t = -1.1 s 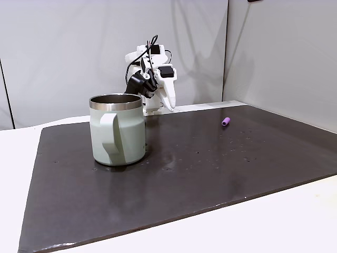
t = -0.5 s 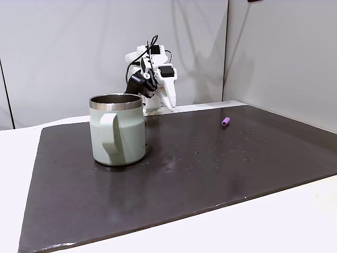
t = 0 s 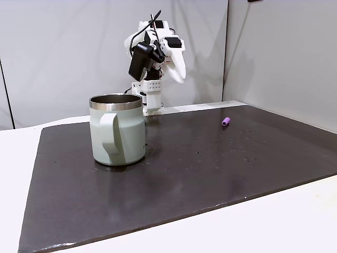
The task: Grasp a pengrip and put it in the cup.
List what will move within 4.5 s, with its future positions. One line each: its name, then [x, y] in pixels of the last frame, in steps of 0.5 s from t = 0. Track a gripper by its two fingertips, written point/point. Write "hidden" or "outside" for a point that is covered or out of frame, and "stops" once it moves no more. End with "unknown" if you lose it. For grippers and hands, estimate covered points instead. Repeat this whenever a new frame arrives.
purple pen grip: [226, 122] [226, 122] [226, 122] [226, 122] [225, 121] [222, 119] [215, 110] [189, 76] [151, 45] [122, 56]
white robot gripper: [182, 83]/[184, 79] [207, 81]/[209, 77] [212, 95]/[219, 93] [216, 108]/[229, 108] [220, 119]/[235, 121] [217, 118]/[229, 120] [211, 111]/[219, 112] [186, 77]/[194, 76] [148, 50]/[155, 44] [119, 62]/[124, 55]

